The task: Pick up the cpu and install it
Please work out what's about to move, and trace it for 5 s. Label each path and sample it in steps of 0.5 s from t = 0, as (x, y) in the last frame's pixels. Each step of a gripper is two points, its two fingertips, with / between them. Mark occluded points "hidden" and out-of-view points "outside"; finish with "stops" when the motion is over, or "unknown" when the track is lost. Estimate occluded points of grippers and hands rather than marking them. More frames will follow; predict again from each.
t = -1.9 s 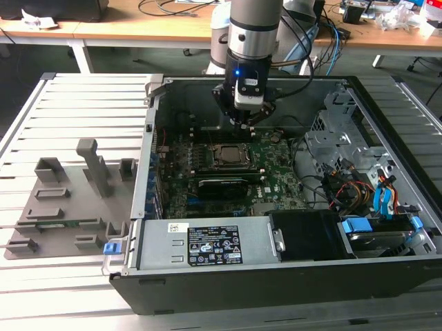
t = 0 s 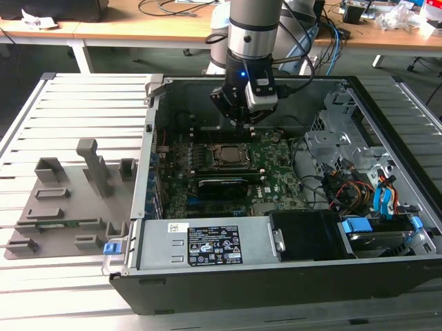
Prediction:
gripper: (238, 138)/(238, 138) (238, 138)/(238, 138) (239, 138)/(238, 138) (239, 138)/(239, 138) (239, 138)/(239, 138) (239, 138)/(239, 138) (239, 138)/(239, 138) (240, 138)/(239, 138) (237, 138)/(237, 138) (229, 139)/(229, 139) (223, 139)/(223, 139)

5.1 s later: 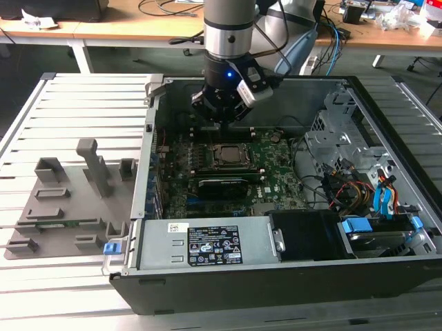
gripper: (222, 139)/(222, 139) (219, 139)/(218, 139) (217, 139)/(216, 139) (213, 139)/(212, 139) (206, 139)/(206, 139) (202, 134)/(202, 134) (200, 129)/(200, 129) (203, 128)/(203, 128) (206, 128)/(206, 128) (208, 128)/(208, 128) (212, 128)/(211, 128)

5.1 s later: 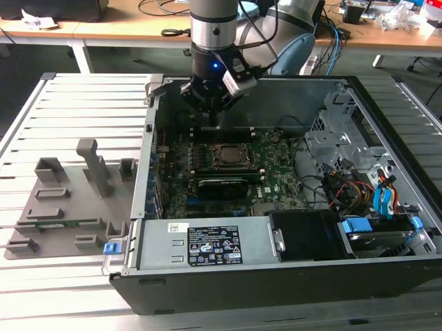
thin metal CPU socket lever: (217, 133) (219, 134) (221, 135) (224, 137) stops
gripper: (212, 128)/(212, 128) (215, 128)/(215, 128) (218, 128)/(218, 128) (221, 128)/(221, 128) (221, 129)/(221, 129) (221, 132)/(221, 132) (221, 134)/(221, 134) (222, 136)/(221, 136) (222, 137)/(222, 137) (222, 139)/(222, 139) (222, 141)/(222, 141)

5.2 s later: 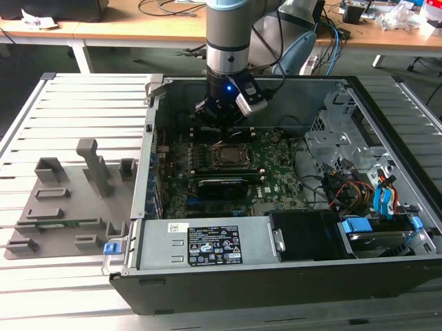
thin metal CPU socket lever: (245, 153) (245, 153) (245, 153) (245, 153) (244, 153) (244, 153) (237, 155) (229, 158) stops
gripper: (222, 141)/(222, 141) (229, 141)/(229, 141) (235, 143)/(235, 143) (237, 145)/(236, 145) (237, 146)/(237, 146) (237, 145)/(236, 145) (237, 145)/(237, 145) (239, 153)/(238, 153) stops

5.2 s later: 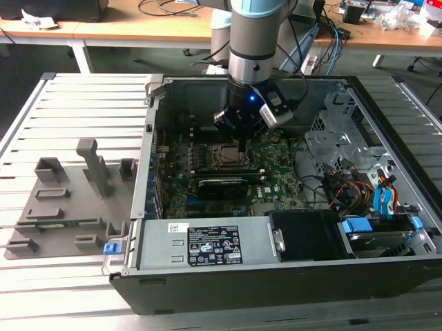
gripper: (240, 152)/(240, 152) (240, 150)/(240, 150) (241, 148)/(241, 148) (242, 144)/(241, 144) (242, 144)/(241, 144) (242, 146)/(241, 146) (242, 150)/(242, 150) (242, 153)/(242, 153) (240, 157)/(240, 157) (237, 159)/(237, 159) (235, 164)/(235, 164)

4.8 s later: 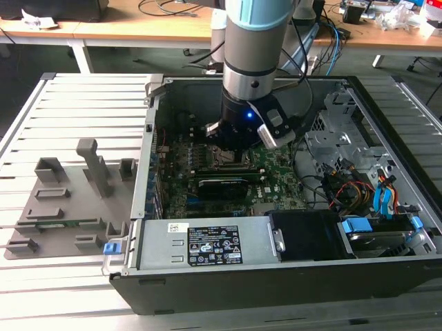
gripper: (236, 163)/(236, 163) (230, 164)/(230, 164) (225, 167)/(225, 167) (217, 171)/(217, 171) (212, 172)/(212, 172) (211, 170)/(211, 170) (211, 169)/(211, 169) (211, 168)/(210, 168) (211, 168)/(210, 168) (216, 165)/(216, 165) (223, 164)/(223, 164)

